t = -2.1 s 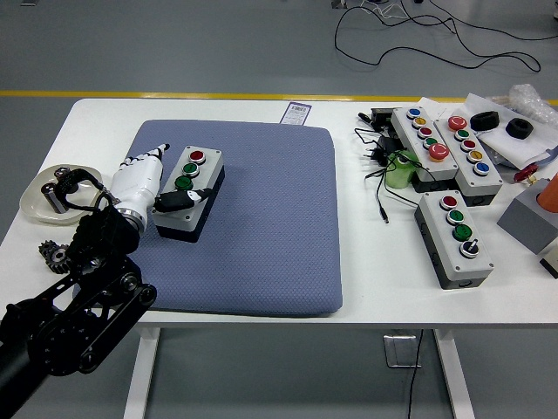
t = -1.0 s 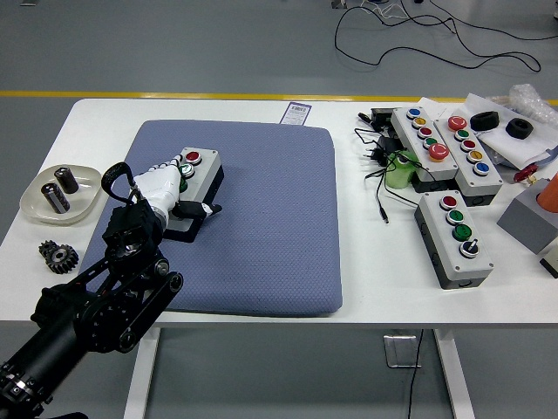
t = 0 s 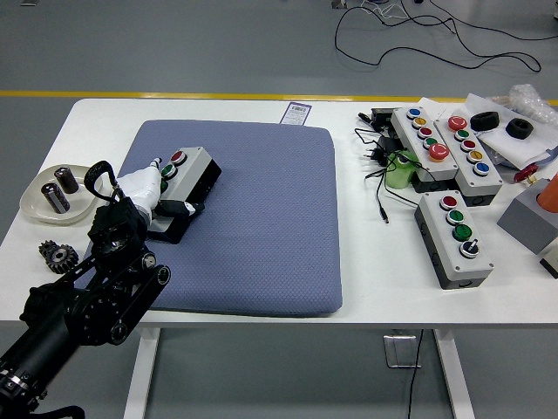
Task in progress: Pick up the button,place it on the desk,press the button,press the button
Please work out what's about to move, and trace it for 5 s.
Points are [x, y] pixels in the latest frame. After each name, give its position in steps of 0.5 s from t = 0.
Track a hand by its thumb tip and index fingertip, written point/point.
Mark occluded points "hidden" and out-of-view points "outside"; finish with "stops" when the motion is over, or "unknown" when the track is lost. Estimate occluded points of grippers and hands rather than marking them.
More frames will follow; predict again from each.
grey push-button box: [182, 194] [181, 186] [182, 177] [203, 175] [215, 194] [219, 203] [223, 223] [215, 225] [209, 226] stops
white five-fingered robot hand: [203, 207]/[160, 160] [201, 199]/[161, 149] [201, 191]/[171, 137] [217, 196]/[201, 136] [224, 219]/[221, 160] [229, 228]/[229, 170] [230, 247]/[237, 190] [221, 249]/[228, 194] [217, 251]/[224, 195] [213, 258]/[226, 196] [216, 254]/[225, 186]

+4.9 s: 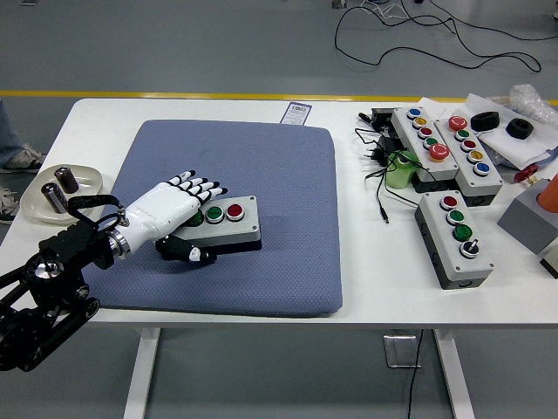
white five-fingered robot hand: [215, 258]/[227, 190] [217, 237]/[216, 169] [215, 172]/[195, 107] [217, 140]/[201, 113] [228, 186]/[218, 194] [228, 196]/[219, 200] [227, 208]/[218, 209] [229, 202]/[221, 203] [246, 194]/[239, 197] [246, 205]/[236, 207] [242, 207]/[233, 208]

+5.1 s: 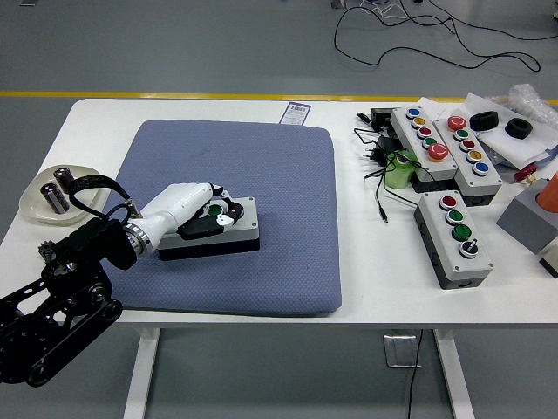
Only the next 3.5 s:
white five-fingered robot hand: [242, 207]/[233, 209] [204, 133]/[201, 132] [114, 140]/[103, 85] [56, 100]/[66, 98] stops

